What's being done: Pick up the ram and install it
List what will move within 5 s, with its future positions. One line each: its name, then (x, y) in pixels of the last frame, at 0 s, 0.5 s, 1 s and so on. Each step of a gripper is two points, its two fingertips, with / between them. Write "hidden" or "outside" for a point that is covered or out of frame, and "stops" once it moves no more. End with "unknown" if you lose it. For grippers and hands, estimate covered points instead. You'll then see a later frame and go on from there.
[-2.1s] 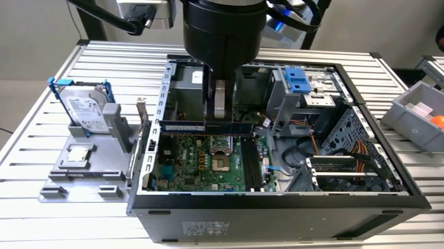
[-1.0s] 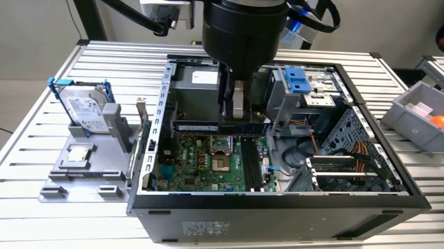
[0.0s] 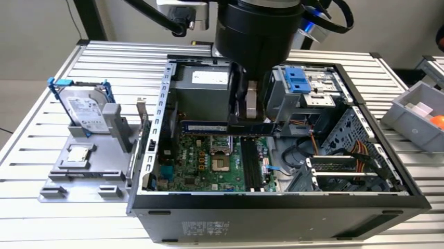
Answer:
blue RAM stick: (229, 128) (233, 128) (236, 128) (239, 128) (242, 128) (248, 128) (253, 128) (256, 127) (260, 127) (265, 127) (269, 127)
gripper: (234, 130)/(234, 130) (238, 130)/(238, 130) (241, 130)/(241, 130) (244, 130)/(244, 130) (247, 130)/(247, 130) (251, 130)/(251, 130) (257, 130)/(257, 130) (260, 130)/(260, 130) (264, 130)/(264, 130) (268, 130)/(268, 130) (272, 130)/(272, 130)

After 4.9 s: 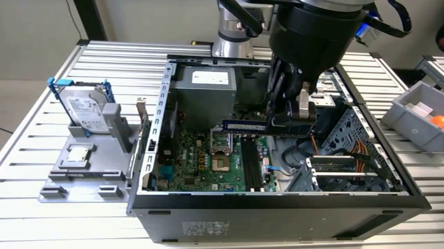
blue RAM stick: (268, 127) (273, 127) (276, 127) (279, 127) (279, 126) (278, 125) (277, 121) (276, 117) stops
gripper: (271, 130)/(271, 130) (275, 130)/(275, 130) (278, 130)/(278, 130) (281, 130)/(281, 130) (281, 130)/(281, 130) (281, 128)/(281, 128) (279, 123)/(279, 123) (278, 120)/(278, 120) stops

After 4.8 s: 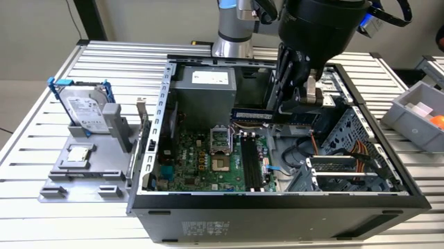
blue RAM stick: (276, 116) (276, 116) (275, 114) (274, 110) (272, 106) (271, 103) (271, 101) (271, 100) (273, 98) (274, 96) (276, 95)
gripper: (278, 118)/(278, 118) (278, 118)/(278, 118) (277, 116)/(277, 116) (276, 112)/(276, 112) (275, 108)/(275, 108) (274, 105)/(274, 105) (274, 103)/(274, 103) (274, 101)/(274, 101) (274, 99)/(274, 99) (276, 98)/(276, 98) (279, 97)/(279, 97)

